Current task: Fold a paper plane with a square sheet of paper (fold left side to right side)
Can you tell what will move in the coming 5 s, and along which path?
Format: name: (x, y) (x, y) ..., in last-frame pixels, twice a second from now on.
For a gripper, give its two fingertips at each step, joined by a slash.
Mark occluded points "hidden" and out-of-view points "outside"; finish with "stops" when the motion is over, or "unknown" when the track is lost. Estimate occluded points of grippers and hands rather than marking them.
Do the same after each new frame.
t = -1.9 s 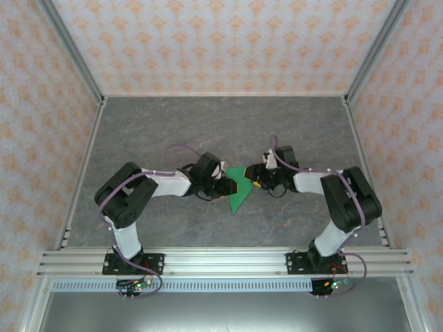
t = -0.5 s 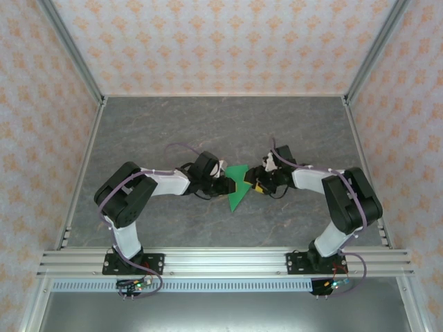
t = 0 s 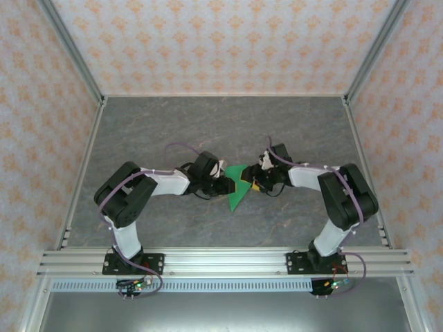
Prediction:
robot's left gripper: (229, 191)/(235, 190) (228, 190)/(234, 189) (228, 190)/(233, 189) (224, 183)/(232, 183) (227, 192)/(238, 199) (233, 193)/(244, 204) (226, 195)/(233, 202) (227, 197)/(231, 202) (227, 197)/(231, 203) (228, 199)/(230, 201) (229, 201)/(230, 202)
robot's right gripper: (241, 179)/(249, 185) (240, 175)/(247, 181) (241, 166)/(244, 168) (244, 170)/(244, 170) (245, 170)/(245, 170) (244, 170)/(244, 170) (244, 170)/(244, 170) (244, 170)/(244, 170) (244, 170)/(244, 171) (244, 171)/(245, 171) (249, 162)/(254, 164)

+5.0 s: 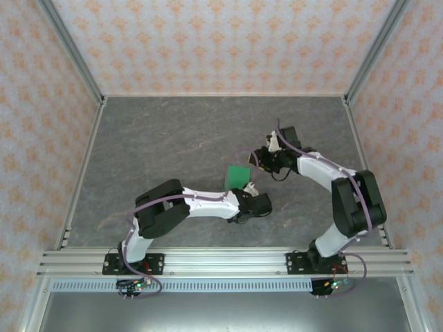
green folded paper: (236, 183) (233, 180) (230, 177) (229, 176) stops
robot's left gripper: (229, 201)/(230, 202) (227, 195)/(228, 196) (225, 195)/(227, 195) (229, 194)/(230, 194) (231, 193)/(232, 193) (231, 191)/(232, 191) (231, 191)/(233, 190) (231, 191)/(235, 190) (224, 189)/(231, 186) (216, 176)/(224, 173) (221, 173)/(227, 169)
robot's right gripper: (250, 161)/(255, 164) (263, 157)/(273, 162) (248, 172)/(257, 177) (240, 175)/(245, 178) (235, 176)/(241, 180) (233, 173)/(238, 177) stops

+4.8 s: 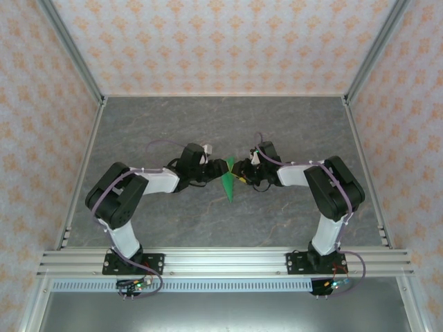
robot's right gripper: (231, 173)/(237, 177) (231, 173)/(237, 177) (231, 173)/(237, 177) (230, 171)/(237, 176) (229, 171)/(233, 174) (222, 174)/(225, 176) (222, 177)/(224, 179) (221, 179)/(223, 180) (221, 179)/(223, 181) (222, 179)/(225, 181) (225, 151)/(236, 159)

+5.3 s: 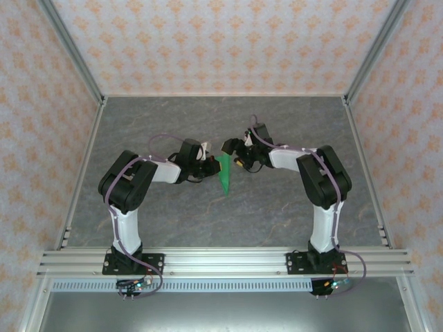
robot's right gripper: (222, 151)/(234, 160) (218, 149)/(230, 158) (217, 150)/(229, 159) (215, 152)/(229, 160) (215, 153)/(229, 160) (215, 153)/(229, 160) (215, 153)/(229, 160) (215, 153)/(230, 160) (228, 149)/(236, 153) (225, 165)/(225, 165) (225, 167)/(226, 167)

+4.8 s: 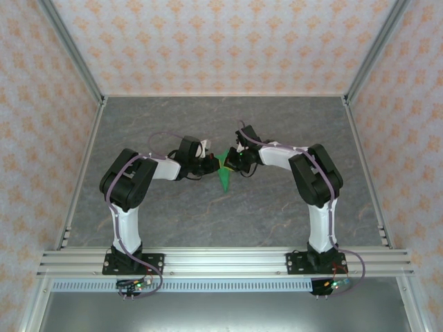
robot's left gripper: (220, 166)/(220, 166) (220, 166)/(220, 166) (214, 162)/(218, 161) (226, 179)/(230, 178) (228, 184)/(231, 183) (227, 187)/(229, 186) (228, 187)/(230, 187) (231, 185)/(234, 184) (232, 188)/(235, 188) stops

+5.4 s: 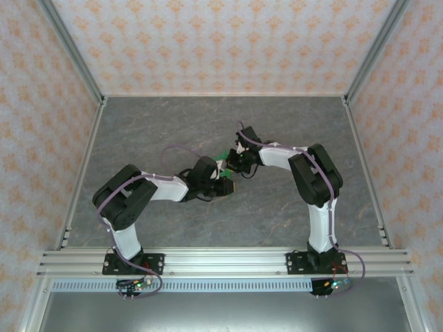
robot's right gripper: (226, 168)/(226, 168) (226, 168)/(226, 168) (226, 168)/(226, 168) (226, 168)/(226, 169) (226, 168)/(226, 169) (226, 168)/(226, 169) (226, 168)/(226, 169) (226, 168)/(226, 169) (227, 167)/(227, 167) (226, 162)/(226, 162) (227, 155)/(227, 156)

